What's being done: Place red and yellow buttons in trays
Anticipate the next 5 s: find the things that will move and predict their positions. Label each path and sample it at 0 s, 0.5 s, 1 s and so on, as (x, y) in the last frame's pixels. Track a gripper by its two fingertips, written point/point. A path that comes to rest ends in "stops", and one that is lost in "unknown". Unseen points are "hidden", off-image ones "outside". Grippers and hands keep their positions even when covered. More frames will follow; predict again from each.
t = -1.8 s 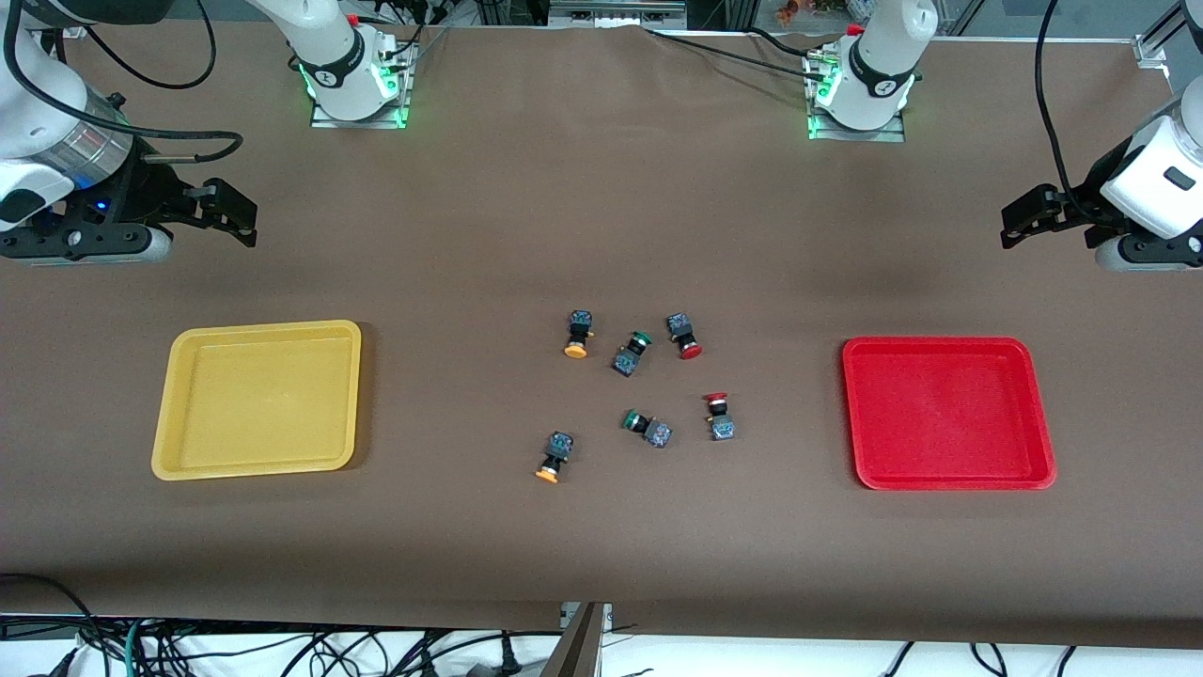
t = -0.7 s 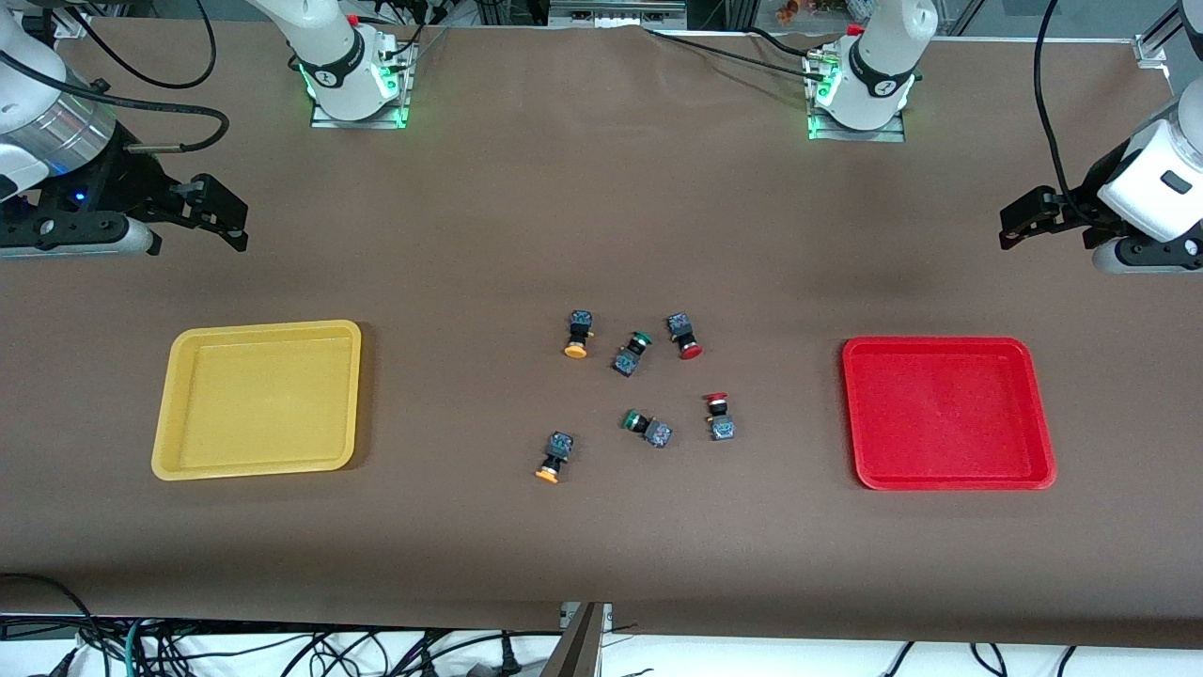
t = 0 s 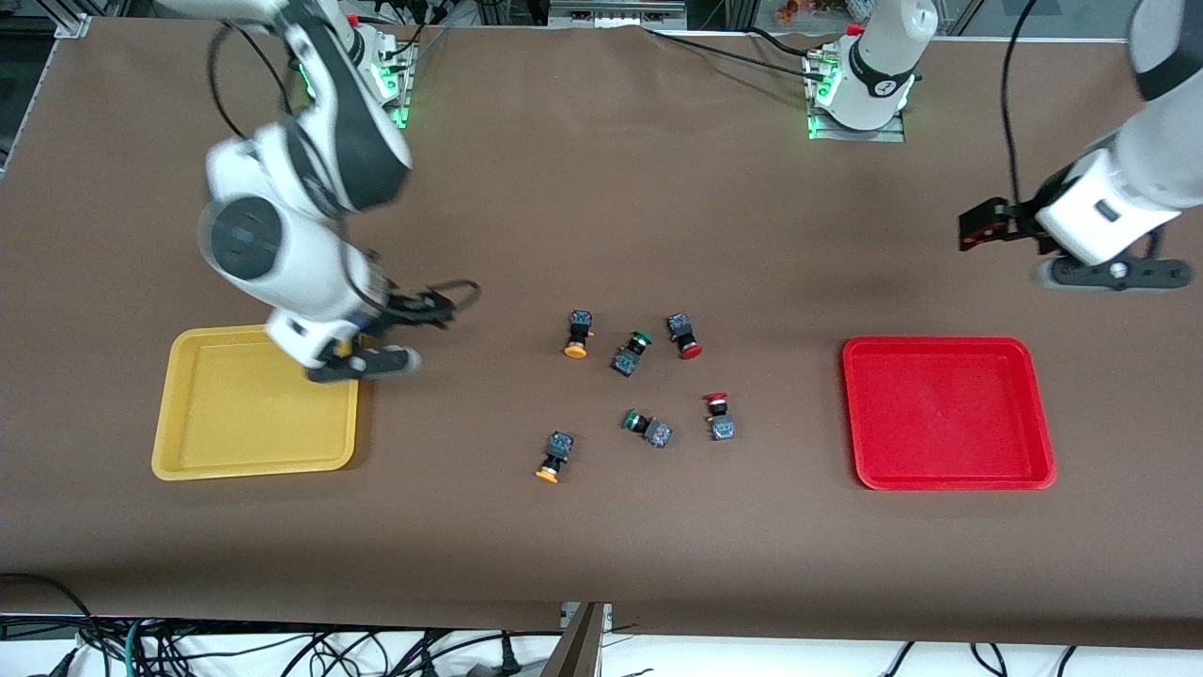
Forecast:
yellow push button: (554, 457) (554, 457) (554, 457) (554, 457) (546, 462) (430, 466) (363, 430) (312, 395) hidden (312, 395) (312, 395)
robot's left gripper: (962, 244)/(1036, 247) (858, 305)/(923, 316) (777, 399)/(835, 414) (708, 419)/(760, 433) (695, 422)/(744, 436) (703, 422)/(736, 432) (712, 433)/(733, 439) (797, 429)/(822, 438) (884, 379)/(906, 390) (879, 383)/(899, 394) (874, 379)/(905, 397)
robot's right gripper: (378, 332)/(438, 324) (510, 398)/(560, 400) (530, 452)/(577, 455) (539, 464)/(568, 465) (534, 469)/(556, 469) (426, 474)/(450, 468) (286, 416)/(306, 406) (299, 406)/(337, 390) (396, 375)/(444, 368) (518, 325)/(568, 328) (546, 312)/(591, 317)

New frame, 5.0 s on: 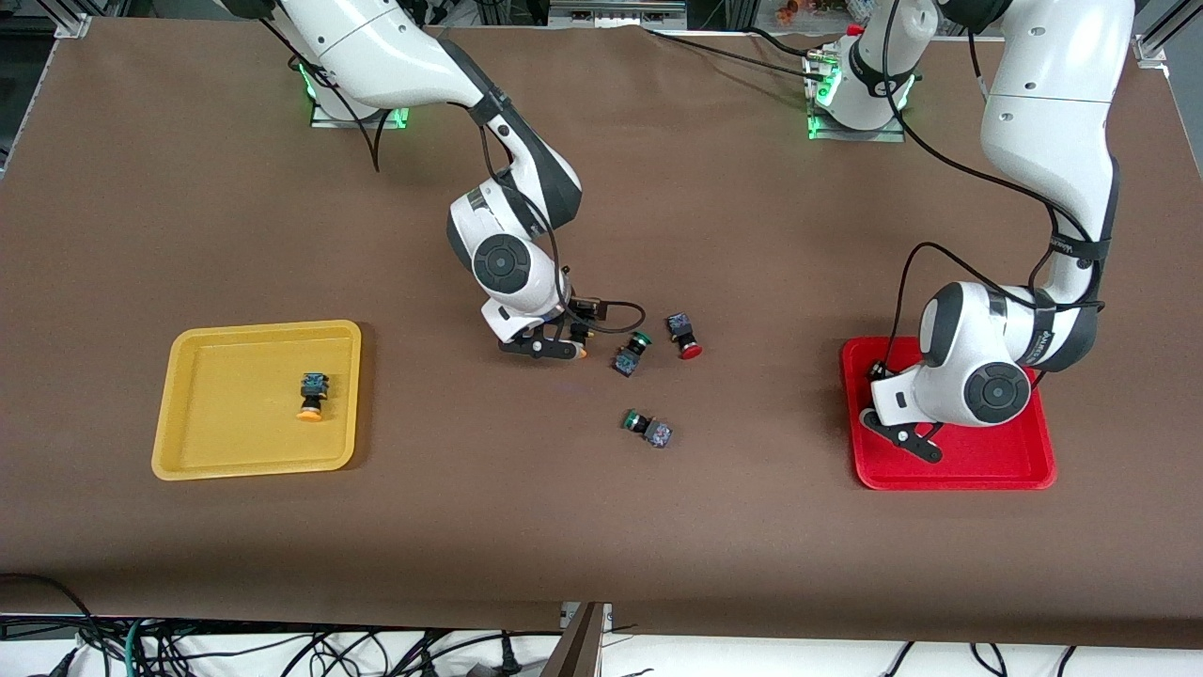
yellow push button: (579, 335) (579, 335) (546, 341) (372, 367) (331, 376) (338, 370) stops
robot's left gripper: (873, 379)/(906, 398) (865, 364)/(912, 392) (811, 354)/(864, 368) (698, 361)/(748, 352) (661, 335)/(709, 323) (663, 336)/(707, 325) (672, 333)/(691, 328) (739, 335)/(762, 331) (860, 344)/(884, 348) (934, 360)/(957, 369) (959, 390)/(977, 405)
robot's right gripper: (545, 311)/(590, 316) (557, 311)/(598, 316) (548, 326)/(568, 329) (373, 358)/(396, 355) (300, 358)/(325, 352) (298, 364)/(347, 351) (323, 364)/(379, 356) (306, 353)/(368, 343) (217, 256)/(289, 245) (181, 216)/(254, 208) (178, 226)/(252, 220)

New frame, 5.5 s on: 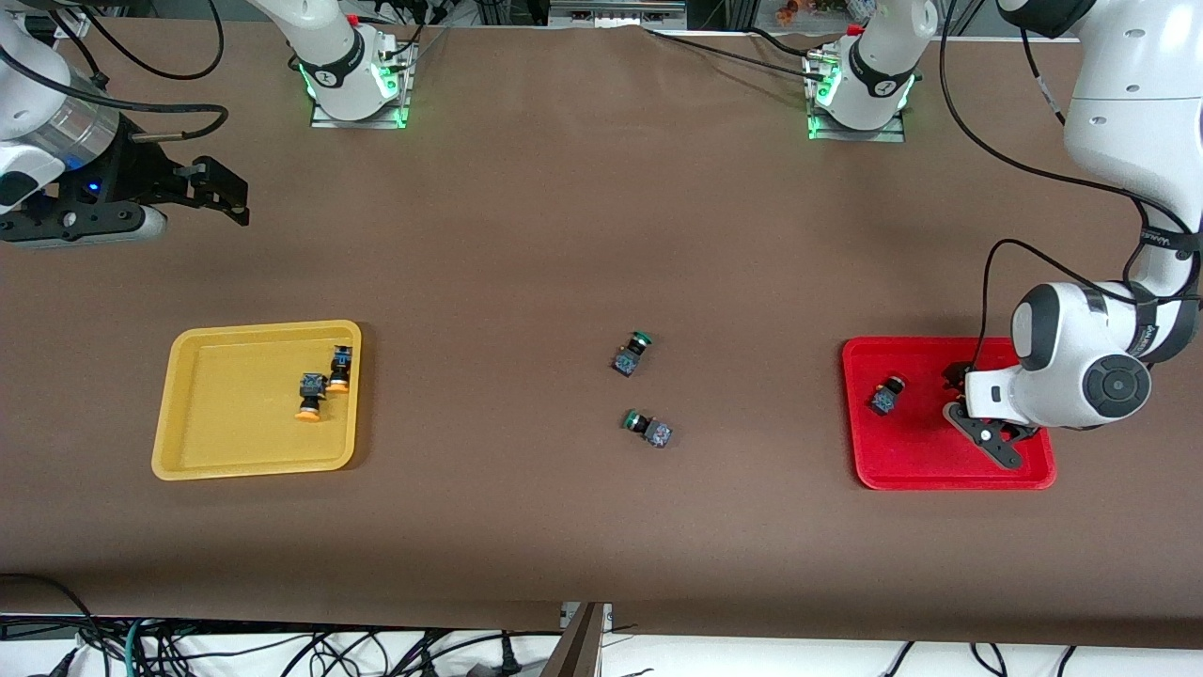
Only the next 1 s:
robot's left gripper: (949, 386)/(989, 422) (978, 367)/(1032, 410) (1001, 328)/(1080, 357)

